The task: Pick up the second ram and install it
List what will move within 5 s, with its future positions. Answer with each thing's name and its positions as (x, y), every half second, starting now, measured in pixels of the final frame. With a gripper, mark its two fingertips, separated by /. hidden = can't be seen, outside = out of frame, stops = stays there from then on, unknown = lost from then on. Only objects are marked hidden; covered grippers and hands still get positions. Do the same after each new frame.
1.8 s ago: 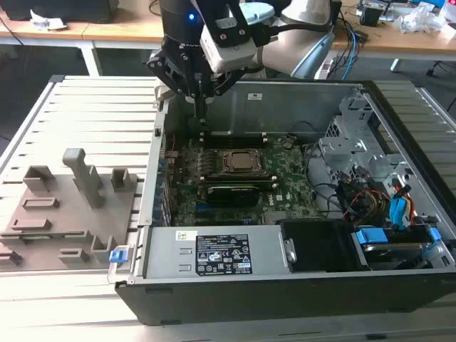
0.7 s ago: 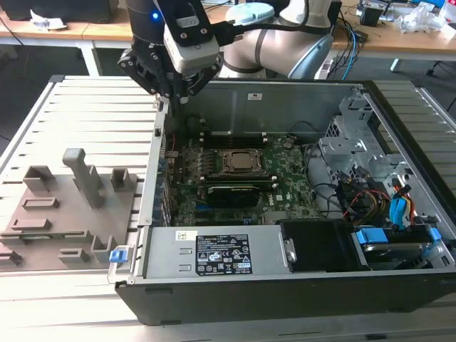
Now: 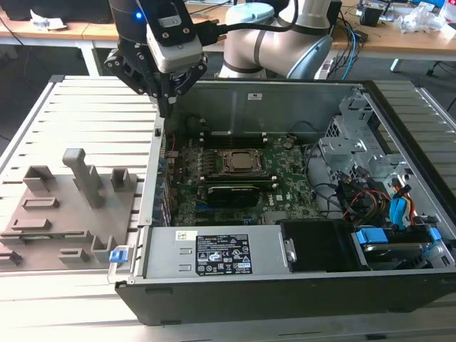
black two-finger robot gripper: (162, 118)/(168, 116) (149, 118)/(154, 117) (138, 118)/(144, 117) (125, 118)/(131, 117) (116, 118)/(123, 117) (109, 118)/(116, 117) (103, 118)/(109, 117) (94, 118)/(100, 117) (84, 118)/(91, 117) (74, 118)/(80, 117) (63, 118)/(69, 117)

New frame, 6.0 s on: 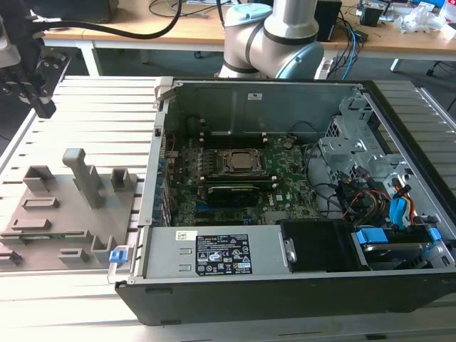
black two-finger robot gripper: (42, 118)/(48, 117) (31, 118)/(38, 118) (20, 119)/(27, 118) (9, 120)/(16, 119) (6, 127)/(12, 126) (3, 135)/(9, 134) (1, 141)/(6, 140) stops

